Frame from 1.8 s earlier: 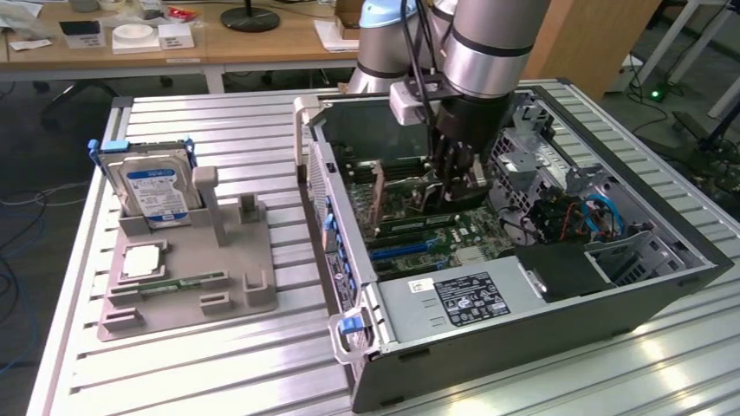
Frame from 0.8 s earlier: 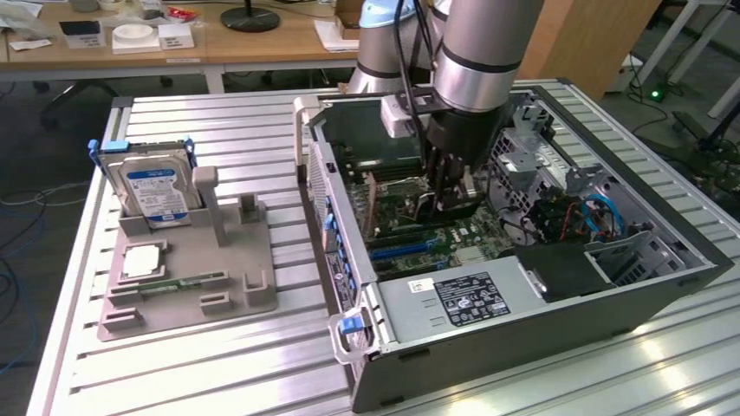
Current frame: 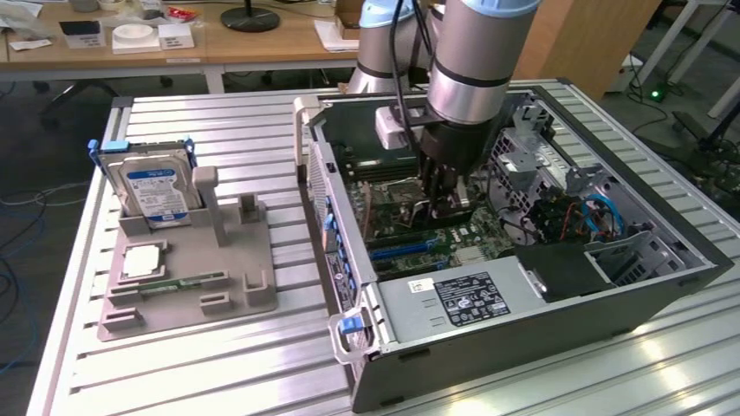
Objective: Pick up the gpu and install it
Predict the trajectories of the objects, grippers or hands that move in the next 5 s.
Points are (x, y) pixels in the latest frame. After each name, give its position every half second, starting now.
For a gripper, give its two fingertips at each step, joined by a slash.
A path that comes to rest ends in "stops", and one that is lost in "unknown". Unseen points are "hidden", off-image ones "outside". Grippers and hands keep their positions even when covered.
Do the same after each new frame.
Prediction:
graphics card: (420, 213) (419, 214) (418, 215) (416, 217) (414, 219) (413, 221) (412, 222) stops
gripper: (426, 214)/(431, 223) (425, 217)/(429, 226) (425, 217)/(429, 226) (422, 218)/(426, 227) (421, 220)/(425, 230) (419, 222)/(423, 232) (418, 222)/(422, 232) (416, 224)/(420, 234) stops

